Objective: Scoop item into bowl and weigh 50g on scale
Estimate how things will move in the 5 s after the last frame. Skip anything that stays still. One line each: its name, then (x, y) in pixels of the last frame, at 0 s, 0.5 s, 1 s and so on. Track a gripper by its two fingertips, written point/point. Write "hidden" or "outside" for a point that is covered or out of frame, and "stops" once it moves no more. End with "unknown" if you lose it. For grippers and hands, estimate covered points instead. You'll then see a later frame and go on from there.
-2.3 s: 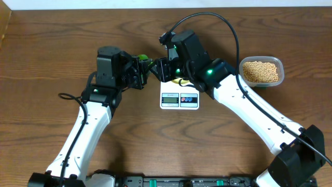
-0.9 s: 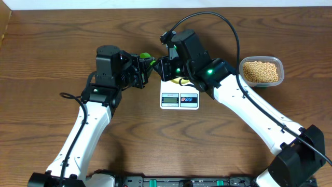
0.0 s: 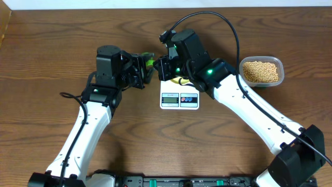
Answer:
green plastic scoop: (147, 61) (188, 59) (228, 57) (262, 56) (265, 62) (268, 69) (269, 71) stops
robot's left gripper: (154, 67)/(153, 53) (147, 66)/(152, 51) (143, 66)/(154, 53) (143, 66)/(154, 54) (143, 68)/(154, 55) (143, 68)/(154, 55) (143, 68)/(154, 55) (143, 68)/(154, 55) (143, 68)/(154, 56) stops
robot's right gripper: (155, 64)/(155, 64) (173, 64)/(173, 64) (224, 52)/(224, 52) (273, 54)/(273, 54) (279, 61)/(279, 61) (271, 68)/(271, 68) (269, 66)/(275, 67) (275, 67)/(275, 67) (275, 66)/(275, 66) (273, 67)/(273, 67) (271, 69)/(271, 69)

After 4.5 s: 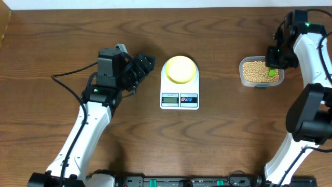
robot's left gripper: (142, 70)/(154, 58) (141, 70)/(153, 59) (141, 70)/(153, 59) (141, 70)/(153, 59) (141, 71)/(153, 59) (141, 71)/(153, 59) (140, 70)/(153, 59) (136, 70)/(151, 61) stops
robot's right gripper: (273, 67)/(273, 67) (271, 69)/(271, 69) (270, 69)/(270, 69) (272, 65)/(272, 65) (268, 64)/(268, 64) (263, 69)/(263, 69) (261, 69)/(261, 69) (262, 70)/(262, 70) (258, 68)/(269, 71) (259, 63)/(273, 66) (255, 62)/(277, 68)

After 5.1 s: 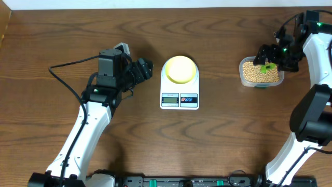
robot's left gripper: (135, 69)/(151, 63) (141, 67)/(145, 65) (148, 68)/(149, 68) (168, 83)/(169, 83) (185, 93)/(186, 94) (198, 98)/(199, 100) (196, 88)/(200, 91) (186, 96)/(193, 100) (182, 102)/(194, 114) (184, 98)/(194, 117) (184, 96)/(191, 118)

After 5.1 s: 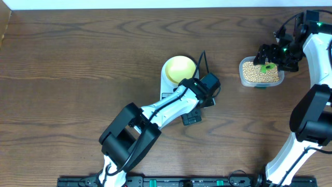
robot's left gripper: (183, 96)/(189, 118) (183, 96)/(189, 119) (188, 97)/(197, 119) (186, 99)/(196, 120) (187, 99)/(198, 120) (187, 101)/(197, 121) stops

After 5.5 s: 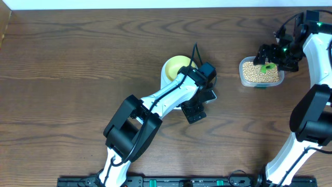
robot's left gripper: (185, 101)/(195, 121) (185, 101)/(195, 121) (185, 101)/(195, 121) (185, 100)/(195, 119) (191, 96)/(202, 117) (182, 86)/(199, 105) (137, 78)/(161, 87) (105, 60)/(130, 62) (84, 56)/(111, 56) (83, 57)/(109, 56) (106, 76)/(130, 74)

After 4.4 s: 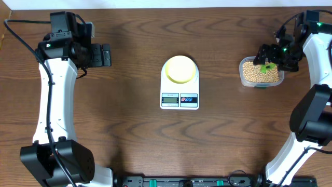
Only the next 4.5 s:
robot's left gripper: (83, 57)/(109, 56) (98, 72)/(122, 69) (145, 91)/(166, 98) (172, 94)/(190, 109) (178, 103)/(190, 122) (180, 103)/(189, 124) (184, 101)/(193, 122) (184, 104)/(195, 122) (187, 105)/(197, 124) (187, 103)/(198, 122)

